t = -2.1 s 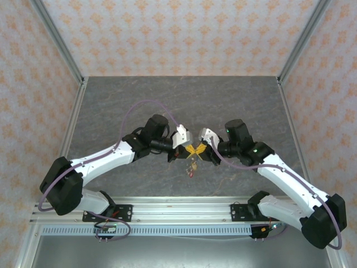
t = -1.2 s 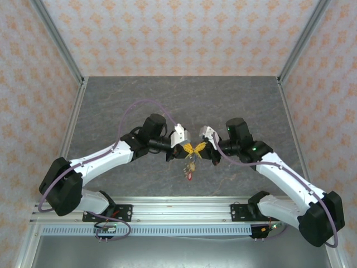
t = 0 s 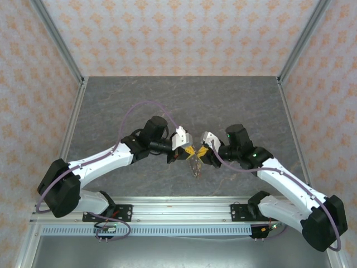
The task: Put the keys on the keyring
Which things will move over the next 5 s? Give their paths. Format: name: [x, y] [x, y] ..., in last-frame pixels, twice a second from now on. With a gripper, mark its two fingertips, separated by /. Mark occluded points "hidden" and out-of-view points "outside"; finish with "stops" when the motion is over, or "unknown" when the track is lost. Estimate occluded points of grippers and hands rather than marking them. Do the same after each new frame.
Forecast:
key with red tag: [198, 176] [203, 170] [196, 176] [187, 175] [192, 174] [185, 172] [186, 173] [188, 173] [189, 174] [192, 175] [197, 173]
key with yellow tag: [198, 167] [202, 164] [196, 166] [191, 166] [195, 165] [191, 164] [191, 164] [192, 165] [192, 165] [193, 166] [195, 164]

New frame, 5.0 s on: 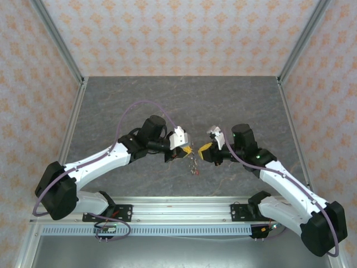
metal keyring disc: [192, 156] [191, 157] [191, 158] [190, 159] [187, 159] [175, 156] [172, 157] [172, 160] [177, 164] [182, 164] [183, 164]
key with red tag: [197, 173] [197, 174] [197, 175] [194, 177] [190, 176] [176, 169] [176, 171] [178, 176] [180, 183] [186, 182] [186, 182]
key with yellow tag: [195, 164] [195, 166] [195, 168] [193, 168] [190, 167] [176, 162] [176, 166] [181, 173] [187, 178] [190, 180] [190, 181]
key with blue tag: [194, 156] [193, 156] [193, 157] [192, 158] [190, 157] [177, 152] [178, 156] [186, 162] hidden [201, 165] [200, 166]
robot's left gripper: [191, 151]/[191, 151] [190, 153]/[190, 153] [189, 154]/[189, 154] [189, 154]/[189, 154] [188, 153]/[188, 153] [175, 147]/[175, 147] [175, 149]/[175, 149] [185, 158]/[185, 158] [192, 164]/[192, 165] [197, 160]/[197, 164] [168, 142]/[173, 147]
robot's right gripper: [199, 152]/[200, 150] [199, 155]/[201, 151] [195, 155]/[198, 149] [195, 153]/[197, 149] [192, 154]/[194, 150] [203, 149]/[206, 144] [205, 150]/[209, 146] [207, 150]/[211, 146] [210, 150]/[214, 146] [210, 146]/[215, 144] [203, 154]/[207, 154]

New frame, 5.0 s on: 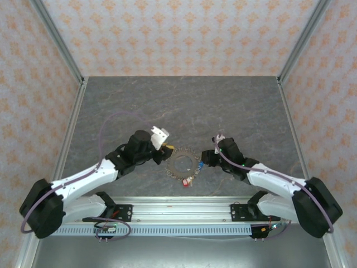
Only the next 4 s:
metal keyring disc: [183, 164] [183, 164] [182, 162] [189, 155] stops
key with red tag: [186, 182] [186, 182] [185, 182] [194, 175] stops
key with blue tag: [200, 166] [200, 167] [200, 166] [208, 158] stops
robot's left gripper: [167, 142]/[173, 147] [151, 135]/[162, 141] [150, 135]/[162, 140] [147, 134]/[161, 140] [117, 127]/[139, 129] [110, 128]/[131, 128] [113, 123]/[133, 124] [110, 126]/[129, 126] [110, 125]/[129, 125]
robot's right gripper: [202, 154]/[207, 154] [188, 158]/[192, 158] [185, 158]/[190, 158] [192, 148]/[198, 148] [242, 125]/[256, 129] [246, 131]/[261, 134] [240, 127]/[258, 131] [245, 121]/[264, 128] [243, 121]/[262, 127]

